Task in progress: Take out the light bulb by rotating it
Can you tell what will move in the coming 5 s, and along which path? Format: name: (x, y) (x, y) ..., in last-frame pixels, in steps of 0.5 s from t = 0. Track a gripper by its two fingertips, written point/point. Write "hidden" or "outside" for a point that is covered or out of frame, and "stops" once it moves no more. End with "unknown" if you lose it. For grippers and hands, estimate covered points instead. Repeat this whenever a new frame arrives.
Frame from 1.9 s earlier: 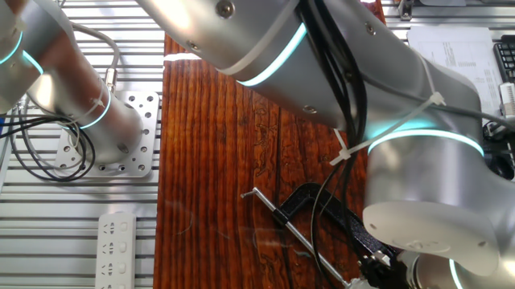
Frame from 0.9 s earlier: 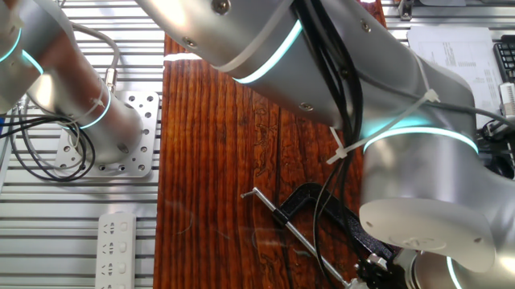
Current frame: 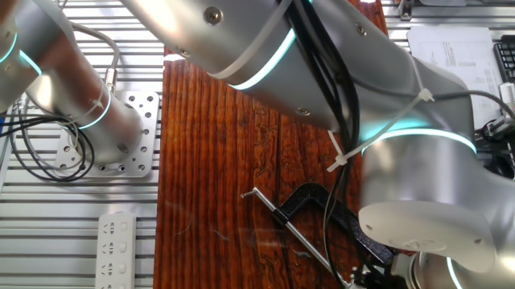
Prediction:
white light bulb: hidden hidden hidden hidden hidden hidden hidden hidden (376, 260) (382, 247) (388, 230)
gripper: (361, 281)/outside (361, 282)/(383, 286) (361, 283)/(382, 281) (361, 285)/(381, 279) (361, 285)/(382, 279) (362, 284)/(383, 279) (364, 283)/(385, 278) (366, 273)/(388, 269) (364, 252)/(388, 253) (371, 235)/(395, 237) (377, 221)/(400, 220)

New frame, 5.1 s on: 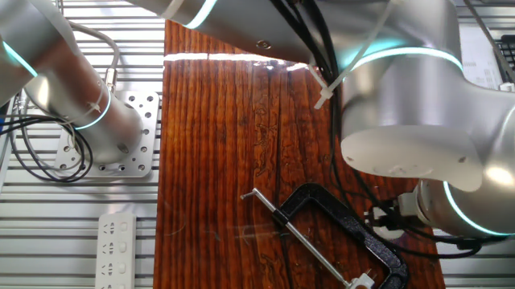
gripper: (378, 218)/(401, 217) (375, 211)/(398, 208) (372, 206)/(395, 202) (377, 198)/(400, 194) (382, 190)/(404, 185) (383, 182)/(405, 178) (377, 182)/(398, 178) stops

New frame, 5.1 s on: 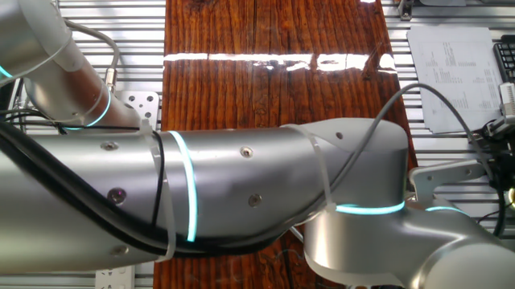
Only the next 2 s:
gripper: (377, 183)/(398, 180) (371, 184)/(404, 180) (370, 182)/(408, 181) (377, 179)/(405, 183) (388, 183)/(389, 183)

